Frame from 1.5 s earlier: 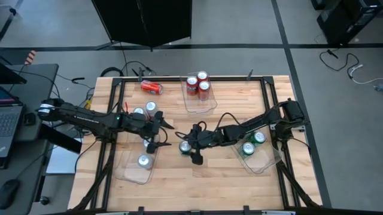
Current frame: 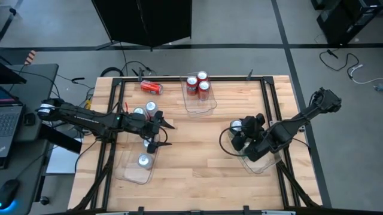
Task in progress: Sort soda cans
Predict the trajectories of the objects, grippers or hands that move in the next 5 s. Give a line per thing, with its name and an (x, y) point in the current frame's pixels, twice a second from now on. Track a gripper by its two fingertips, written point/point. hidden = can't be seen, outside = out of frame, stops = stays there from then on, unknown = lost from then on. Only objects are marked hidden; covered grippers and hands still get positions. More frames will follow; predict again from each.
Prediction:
green soda can: (235, 128) (234, 130) (233, 131) (233, 131) hidden hidden (243, 133) (242, 132) (242, 130) (243, 118) (242, 104)
green soda can: (246, 150) hidden hidden hidden (246, 149) (246, 148) (247, 145) (247, 145) (246, 143) (245, 130) (243, 115)
green soda can: hidden hidden hidden hidden (257, 139) (258, 138) (259, 137) (259, 137) (259, 135) (259, 124) (257, 111)
green soda can: hidden hidden (248, 127) (248, 127) (249, 127) hidden (253, 125) (253, 125) (253, 123) (254, 113) (254, 101)
clear plastic tray: (254, 147) (254, 146) (254, 146) (254, 146) (254, 146) (255, 144) (256, 142) (256, 142) (255, 140) (254, 128) (251, 113)
robot's right gripper: (231, 129)/(239, 121) (230, 132)/(239, 125) (229, 133)/(238, 127) (228, 134)/(238, 125) (226, 140)/(230, 133) (226, 133)/(226, 133) (225, 122)/(225, 122) (247, 171)/(247, 171) (254, 176)/(254, 176) (248, 159)/(248, 159) (243, 142)/(243, 142)

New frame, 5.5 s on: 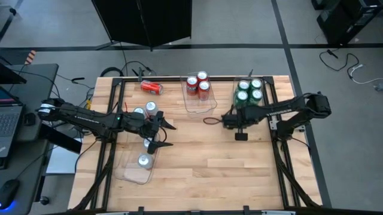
silver soda can: (153, 110) (153, 110) (153, 110) (153, 110) (153, 110) (153, 110) (153, 110) (152, 108) (147, 105) (139, 124) (134, 135)
robot's left gripper: (176, 129)/(173, 144) (176, 131)/(174, 143) (170, 131)/(170, 136) (160, 115)/(164, 127) (149, 101)/(156, 113) (146, 99)/(154, 110) (149, 102)/(155, 113) (151, 100)/(155, 109) (145, 98)/(150, 108) (135, 112)/(143, 119) (121, 135)/(130, 141)
robot's right gripper: (238, 123)/(238, 123) (230, 114)/(230, 114) (219, 114)/(219, 114) (217, 116)/(217, 116) (215, 116)/(215, 116) (215, 119)/(215, 119) stops

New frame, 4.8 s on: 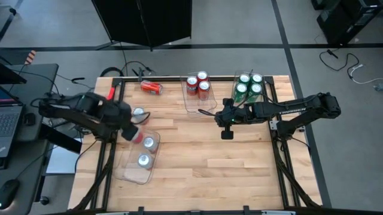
silver soda can: (134, 135) hidden hidden hidden hidden (133, 159) stops
robot's left gripper: (126, 126)/(134, 132) (120, 144)/(128, 151) (126, 151)/(134, 158) (128, 150)/(135, 157) (130, 152)/(139, 161) (125, 146)/(135, 156) (130, 120)/(141, 129) (131, 107)/(141, 116) (134, 108)/(143, 117) (135, 111)/(144, 119) (133, 108)/(139, 116)

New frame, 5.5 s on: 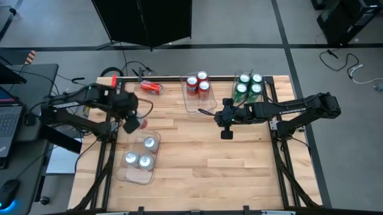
silver soda can: (139, 121) hidden hidden hidden hidden hidden (130, 142) stops
orange soda can: (151, 88) (151, 88) (151, 88) (151, 88) hidden hidden hidden hidden (164, 96) (169, 104) (177, 118)
robot's left gripper: (130, 114)/(136, 122) (126, 131)/(131, 141) (129, 134)/(133, 144) (126, 135)/(132, 147) (126, 136)/(131, 148) (138, 111)/(139, 115) (148, 81)/(148, 81) (144, 77)/(144, 77) (149, 89)/(149, 89) (162, 95)/(162, 95) (179, 98)/(179, 98)
robot's right gripper: (214, 120)/(214, 119) (214, 119)/(214, 119) (214, 119)/(214, 119) (214, 119)/(214, 119) (214, 119)/(214, 119) (209, 120)/(209, 120) (203, 118)/(203, 118) (201, 116)/(201, 116) (200, 119)/(200, 119) (200, 123)/(200, 123) (200, 124)/(200, 124)

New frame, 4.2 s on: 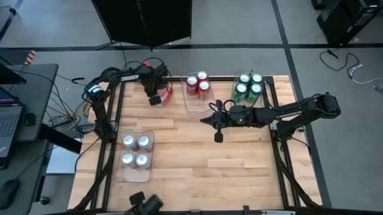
orange soda can: (164, 96) (172, 110) (181, 123) (187, 134) (187, 135) (187, 136) (189, 136) (189, 134) (186, 124) (186, 96) (193, 96)
robot's left gripper: (152, 95)/(152, 95) (169, 94)/(169, 94) (182, 106)/(182, 106) (186, 122)/(186, 122) (180, 117)/(180, 117) (167, 111)/(167, 111) (164, 114)/(164, 114) (163, 115)/(163, 115) (163, 115)/(163, 115) (163, 114)/(163, 114) (167, 109)/(167, 109)
robot's right gripper: (200, 121)/(200, 121) (200, 124)/(200, 124) (200, 124)/(200, 124) (202, 130)/(202, 130) (201, 132)/(202, 128) (189, 134)/(192, 127) (179, 135)/(187, 125) (180, 135)/(188, 126) (171, 125)/(177, 115) (179, 93)/(189, 86) (187, 95)/(196, 87)

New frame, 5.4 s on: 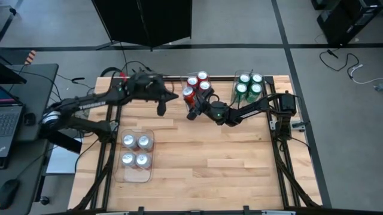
robot's left gripper: (178, 96)/(178, 96) (184, 89)/(186, 95) (185, 88)/(188, 96) (183, 88)/(186, 96) (182, 88)/(186, 96) (180, 88)/(182, 94) (181, 91)/(181, 93) (182, 89)/(186, 96) (182, 91)/(186, 99) (183, 93)/(187, 100) (180, 90)/(184, 97)

